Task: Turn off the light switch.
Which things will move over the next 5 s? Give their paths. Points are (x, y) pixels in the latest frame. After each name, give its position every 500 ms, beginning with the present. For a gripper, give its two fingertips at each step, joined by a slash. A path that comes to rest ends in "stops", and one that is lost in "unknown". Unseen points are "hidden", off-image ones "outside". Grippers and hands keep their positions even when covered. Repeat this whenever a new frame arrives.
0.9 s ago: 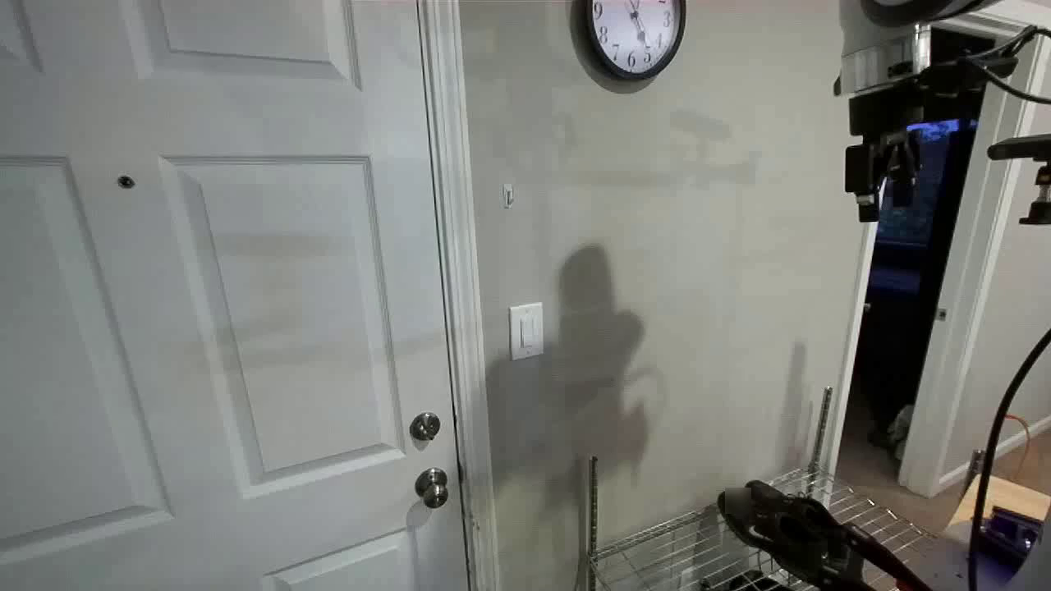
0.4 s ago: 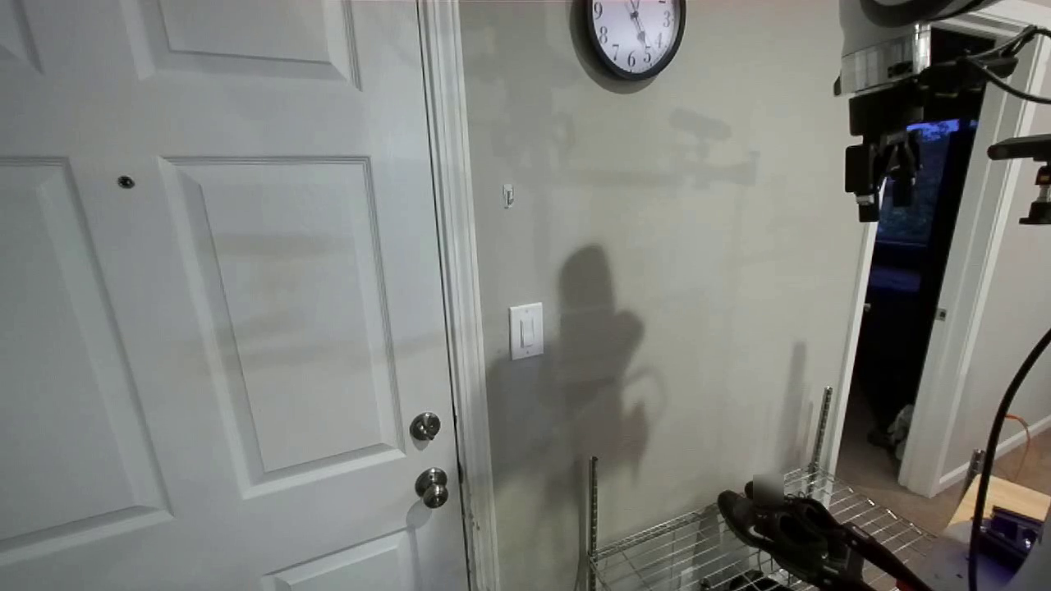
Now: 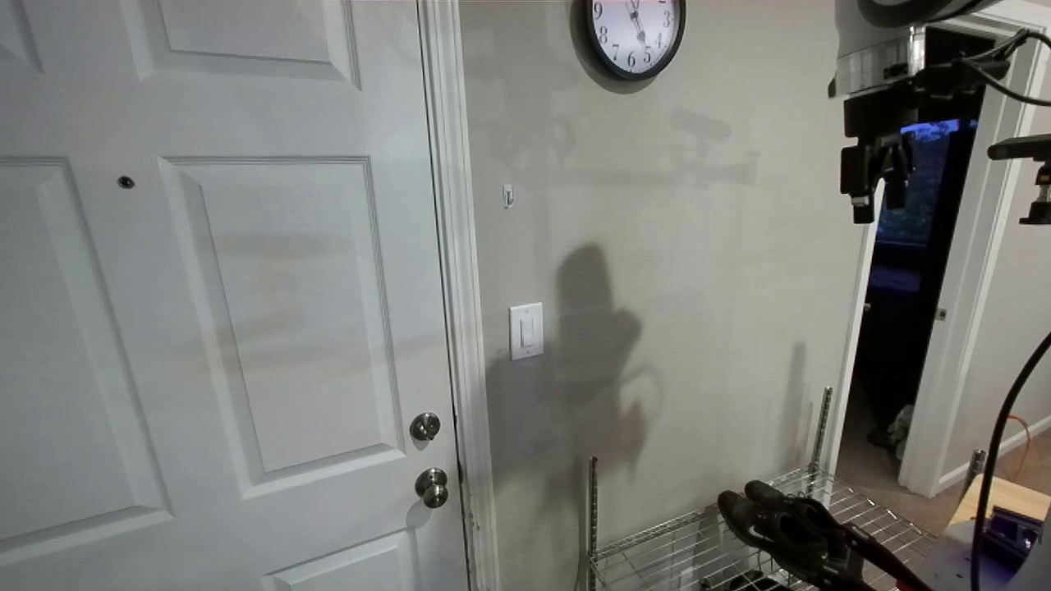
black two-finger gripper: (864, 220)/(895, 205) (801, 237)/(827, 226) (713, 273)/(736, 263) (645, 291)/(671, 283) (617, 296)/(644, 287) (592, 300)/(620, 291) (575, 313)/(597, 301) (567, 332)/(574, 317) (559, 350)/(552, 332) (548, 352)/(541, 332) (537, 355)/(530, 333)

